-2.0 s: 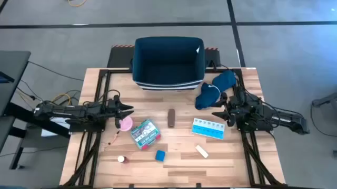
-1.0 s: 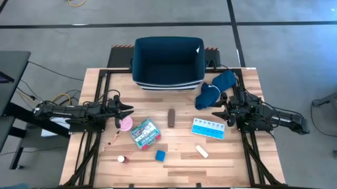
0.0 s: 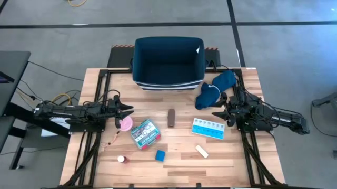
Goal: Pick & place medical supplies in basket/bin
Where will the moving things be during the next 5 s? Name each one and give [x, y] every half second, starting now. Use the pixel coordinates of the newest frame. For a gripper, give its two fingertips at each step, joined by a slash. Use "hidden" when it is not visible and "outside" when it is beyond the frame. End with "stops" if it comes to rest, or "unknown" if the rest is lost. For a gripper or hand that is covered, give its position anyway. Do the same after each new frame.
robot's left gripper: [134, 108]/[134, 111] [134, 108]/[134, 111] [134, 108]/[134, 111] [134, 108]/[134, 111] [132, 102]/[133, 105] [131, 100]/[132, 102] [133, 105]/[134, 108] [133, 104]/[134, 107] [130, 98]/[132, 101] stops

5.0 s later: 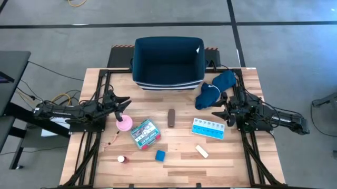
robot's left gripper: [130, 98]/[132, 101] [131, 100]/[132, 103] [128, 97]/[129, 100] [123, 96]/[124, 99] [120, 101]/[122, 104] [110, 128]/[111, 130] [113, 136]/[114, 137] [115, 133]/[117, 137] [116, 129]/[118, 134] [119, 127]/[121, 132] [122, 127]/[122, 127]
robot's right gripper: [211, 113]/[210, 106] [221, 112]/[219, 102] [224, 117]/[221, 107] [220, 113]/[217, 104] [214, 111]/[212, 103] [214, 115]/[212, 107] [215, 114]/[213, 106] stops

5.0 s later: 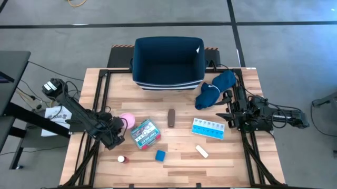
jar with pink lid: [127, 121] [131, 118] [135, 90] [143, 78] [154, 75] [165, 73] [169, 80] stops
robot's left gripper: [122, 127]/[122, 127] [134, 116]/[134, 116] [138, 81]/[138, 81] [154, 64]/[154, 64] [168, 63]/[168, 63] [168, 69]/[168, 69] [168, 71]/[169, 73] [165, 63]/[166, 66] [156, 72]/[157, 76] [150, 96]/[150, 100] [130, 96]/[131, 100]
robot's right gripper: [216, 114]/[214, 105] [217, 113]/[215, 104] [218, 113]/[216, 103] [219, 112]/[217, 103] [219, 111]/[217, 102] [218, 111]/[216, 102] [218, 112]/[216, 102] [218, 111]/[217, 102] [218, 111]/[217, 102] [217, 111]/[216, 102] [206, 113]/[204, 105]

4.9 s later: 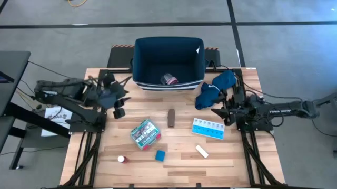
white gauze roll: [202, 151] [202, 151] [202, 151] [202, 151] [202, 151] [202, 151] [202, 151] [197, 146] [176, 119] [155, 92] hidden
robot's left gripper: [129, 93]/[131, 97] [132, 106]/[133, 110] [133, 108]/[134, 112] stops
robot's right gripper: [210, 110]/[209, 102] [170, 117]/[171, 109] [180, 126]/[182, 119] [196, 152]/[199, 145] [196, 154]/[200, 148] [199, 153]/[204, 147] [198, 154]/[203, 148] [197, 152]/[198, 150] [168, 140]/[168, 138] [154, 90]/[155, 88] [177, 62]/[178, 61]

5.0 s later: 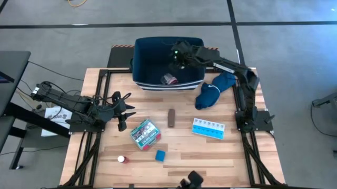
brown bandage roll: [171, 118] [171, 118] [171, 118] [171, 118] [171, 118] [171, 118] [171, 118] [171, 117] [170, 116] [161, 104] [168, 72]
robot's right gripper: [177, 62]/[178, 61] [172, 71]/[176, 68] [167, 65]/[170, 60] [174, 90]/[178, 84] [175, 112]/[180, 107] [170, 120]/[175, 116] [168, 122]/[173, 118] [169, 120]/[175, 118] [169, 121]/[173, 118] [160, 116]/[161, 114] [168, 61]/[171, 59]

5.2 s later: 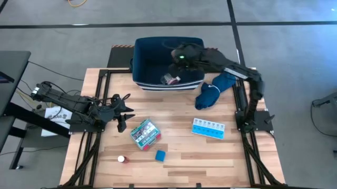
brown bandage roll: [176, 57] [168, 66] [166, 68] stops
small blue box: [160, 155] [160, 155] [160, 155] [160, 155] [160, 155] [160, 155] [160, 155] [160, 155] [159, 155] [156, 151] [152, 146]
robot's right gripper: [177, 63]/[179, 61] [170, 75]/[174, 72] [164, 66]/[170, 61] [162, 90]/[164, 81] [164, 127]/[161, 117] [164, 151]/[157, 143] [160, 161]/[154, 154] [162, 161]/[156, 155] [162, 159]/[155, 155] [160, 161]/[156, 158] [152, 148]/[149, 143]

